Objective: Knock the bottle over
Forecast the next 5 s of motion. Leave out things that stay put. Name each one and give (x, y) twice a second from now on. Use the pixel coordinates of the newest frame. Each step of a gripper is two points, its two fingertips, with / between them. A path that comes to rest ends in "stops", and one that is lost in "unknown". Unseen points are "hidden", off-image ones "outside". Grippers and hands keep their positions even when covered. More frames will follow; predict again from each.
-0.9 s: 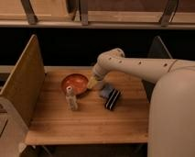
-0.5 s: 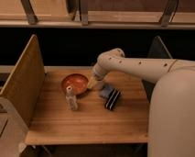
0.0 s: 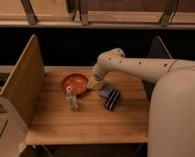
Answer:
robot's right gripper: (88, 86)/(95, 70) (88, 86)/(95, 70) (89, 83)/(93, 73) (90, 80)/(91, 77) (82, 82)/(83, 81) (78, 74)/(78, 73) (61, 87)/(61, 86) (61, 91)/(61, 90) (54, 94)/(54, 93) (50, 100)/(49, 99) (62, 99)/(62, 98)

